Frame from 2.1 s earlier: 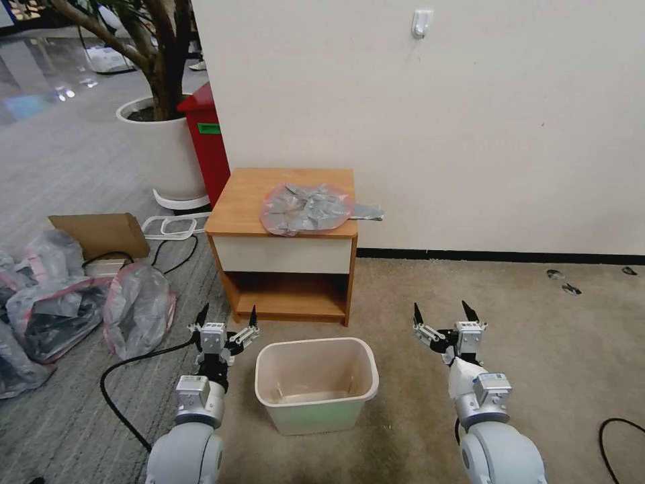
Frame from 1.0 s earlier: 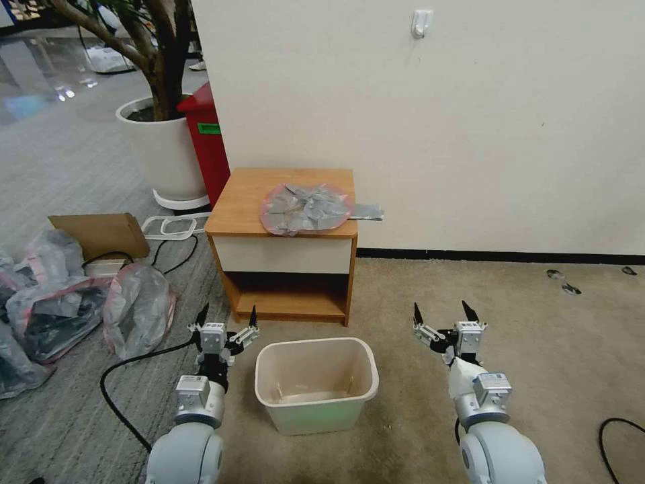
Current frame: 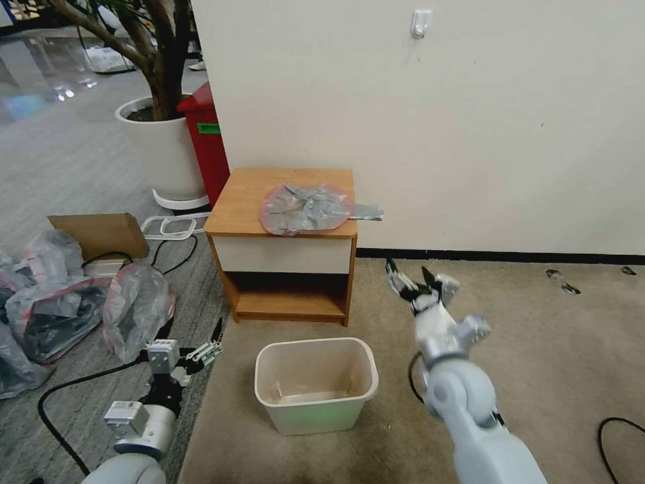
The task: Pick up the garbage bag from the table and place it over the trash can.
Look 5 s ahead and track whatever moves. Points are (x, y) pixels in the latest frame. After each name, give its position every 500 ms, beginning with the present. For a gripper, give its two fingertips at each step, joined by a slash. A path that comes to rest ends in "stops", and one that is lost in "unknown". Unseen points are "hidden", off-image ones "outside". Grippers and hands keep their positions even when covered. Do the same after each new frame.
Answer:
gray garbage bag with pink rim: (310, 209) (310, 209) (310, 209) (310, 208) (297, 232) (282, 263) (267, 380) (269, 378) (273, 374) (278, 370) (282, 367)
robot's left gripper: (174, 318)/(222, 318) (163, 329)/(213, 327) (153, 337)/(204, 332) (151, 339)/(202, 333) (152, 338)/(203, 333) (147, 337)/(197, 331) (132, 334)/(183, 324) (137, 335)/(188, 327) (145, 326)/(197, 321) (194, 326)/(242, 342) (235, 300)/(282, 315)
robot's right gripper: (422, 268)/(389, 256) (387, 232)/(371, 208) (373, 220)/(360, 201) (366, 209)/(362, 203) (363, 208)/(363, 208) (350, 234)/(350, 234) (325, 337)/(325, 337) (332, 352)/(332, 352) (353, 358)/(334, 353) (388, 351)/(347, 341) (390, 333)/(348, 322)

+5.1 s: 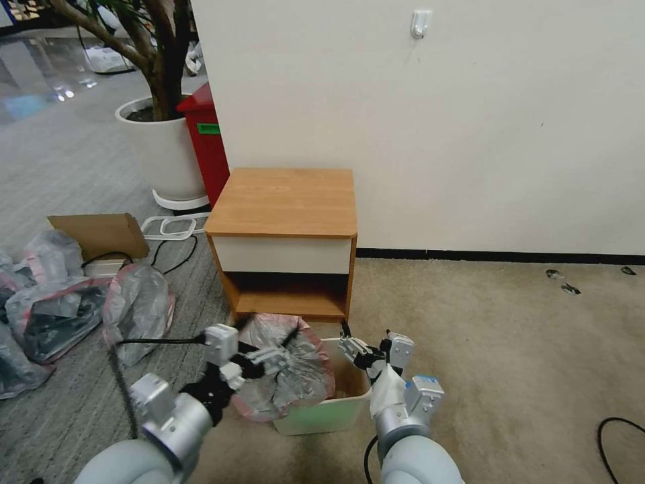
gray garbage bag with pink rim: (283, 366) (283, 365) (285, 366) (286, 366) (287, 367) (284, 368) (278, 369) (275, 363) (272, 357) stops
cream plastic trash can: (315, 384) (315, 384) (315, 384) (315, 384) (315, 384) (314, 387) (312, 388) (312, 379) (313, 370) (311, 366) (307, 366)
robot's left gripper: (257, 313)/(301, 325) (249, 355)/(289, 355) (243, 364)/(283, 362) (244, 366)/(276, 364) (250, 370)/(276, 367) (263, 373)/(266, 373) (258, 362)/(258, 362) (254, 330)/(254, 330) (256, 333)/(256, 333) (254, 336)/(254, 336) (250, 336)/(251, 336)
robot's right gripper: (388, 332)/(345, 322) (393, 330)/(351, 319) (409, 333)/(367, 320) (415, 333)/(372, 320) (415, 333)/(372, 321) (414, 334)/(371, 322) (403, 326)/(360, 318) (320, 341)/(280, 360) (318, 340)/(280, 354) (305, 343)/(281, 351) (297, 347)/(294, 348)

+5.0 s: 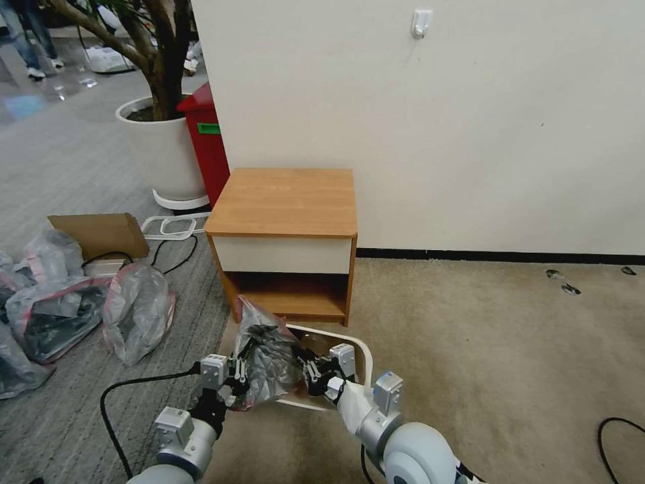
gray garbage bag with pink rim: (267, 356) (264, 360) (276, 353) (288, 348) (292, 343) (290, 329) (291, 325) (294, 325) (299, 330) stops
cream plastic trash can: (307, 366) (302, 367) (296, 365) (293, 355) (289, 347) (287, 335) stops
robot's left gripper: (250, 336)/(251, 336) (248, 336)/(248, 336) (247, 334)/(247, 334) (238, 323)/(239, 323) (232, 318)/(233, 318) (232, 319)/(232, 319) (234, 320)/(234, 320) stops
robot's right gripper: (297, 347)/(294, 348) (292, 349)/(292, 349) (314, 318)/(314, 318) (355, 316)/(355, 316) (375, 321)/(373, 321) (387, 312)/(364, 320) (361, 342)/(322, 339) (337, 355)/(297, 355) (330, 348)/(293, 345) (319, 340)/(302, 339) (309, 341)/(308, 341)

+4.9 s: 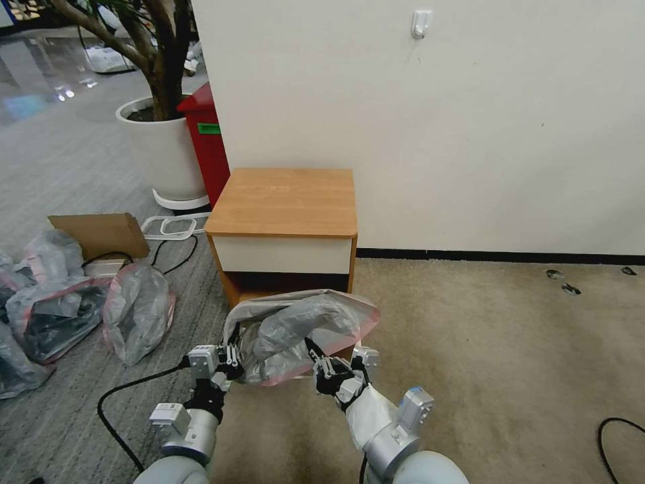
gray garbage bag with pink rim: (297, 334) (287, 324) (280, 316) (283, 314) (289, 317) (289, 317) (289, 317) (292, 319) (296, 321) (300, 324) (310, 324)
cream plastic trash can: (292, 337) (280, 327) (271, 318) (275, 317) (282, 319) (283, 319) (283, 319) (286, 321) (291, 323) (295, 326) (307, 326)
robot's left gripper: (238, 322)/(238, 322) (232, 319)/(232, 319) (212, 311)/(212, 311) (226, 317)/(227, 317) (228, 315)/(228, 315) (224, 318)/(224, 317) (229, 316)/(229, 316) (230, 321)/(230, 321) (232, 323)/(233, 323) (241, 322)/(242, 322) (252, 323)/(253, 323)
robot's right gripper: (309, 341)/(308, 341) (310, 342)/(309, 342) (315, 343)/(315, 343) (329, 338)/(329, 338) (349, 337)/(342, 339) (386, 307)/(352, 322) (377, 293)/(343, 305) (359, 296)/(345, 299) (352, 295)/(352, 295) (365, 284)/(365, 284) (375, 284)/(374, 284)

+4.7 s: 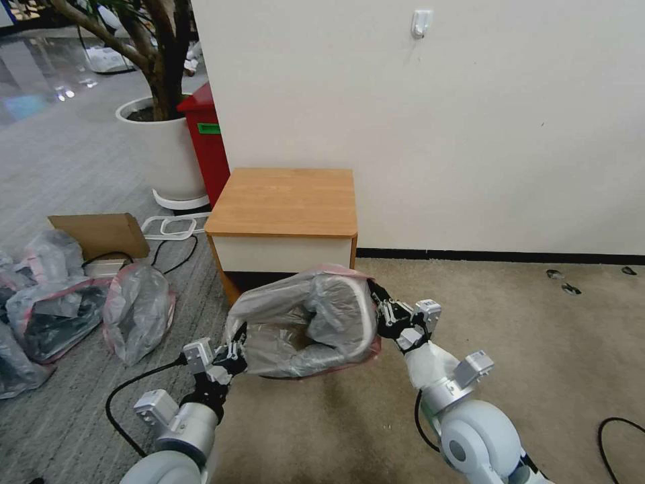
gray garbage bag with pink rim: (304, 324) (313, 325) (316, 327) (302, 337) (293, 346) (308, 354) (322, 360) (326, 362) (323, 369) (322, 380) (321, 391)
cream plastic trash can: (299, 326) (312, 327) (316, 328) (302, 338) (293, 348) (308, 357) (322, 363) (326, 366) (323, 371) (322, 383) (320, 395)
robot's left gripper: (246, 323)/(246, 322) (256, 323)/(256, 322) (258, 320)/(258, 319) (235, 317)/(235, 317) (235, 325)/(235, 325) (254, 330)/(254, 330) (269, 335)/(269, 335) (283, 336)/(283, 336) (266, 349)/(266, 349) (269, 369)/(270, 369) (266, 373)/(273, 372)
robot's right gripper: (371, 281)/(371, 281) (376, 286)/(376, 286) (380, 290)/(380, 290) (431, 268)/(408, 272) (366, 262)/(350, 275) (307, 336)/(306, 337) (320, 347)/(320, 348) (324, 354)/(324, 354) (321, 364)/(321, 365) (347, 298)/(327, 313) (361, 300)/(321, 325)

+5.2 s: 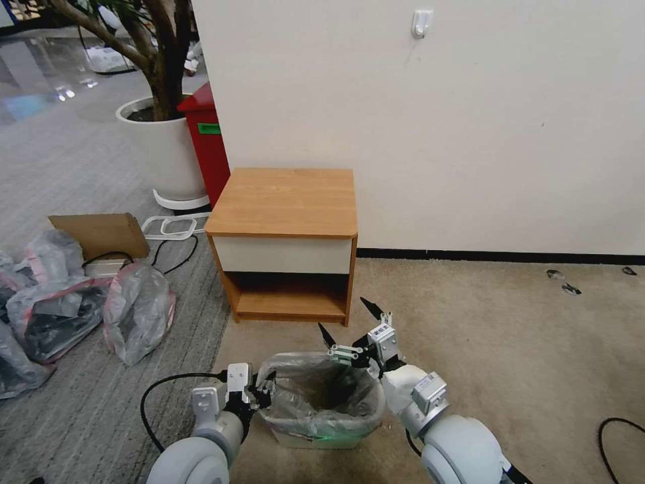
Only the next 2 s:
robot's left gripper: (261, 373)/(276, 371) (246, 372)/(285, 369) (211, 319)/(258, 323) (197, 314)/(245, 316) (197, 314)/(245, 315)
robot's right gripper: (362, 300)/(321, 325) (362, 297)/(321, 322) (412, 302)/(366, 312) (433, 305)/(386, 311) (432, 305)/(385, 311)

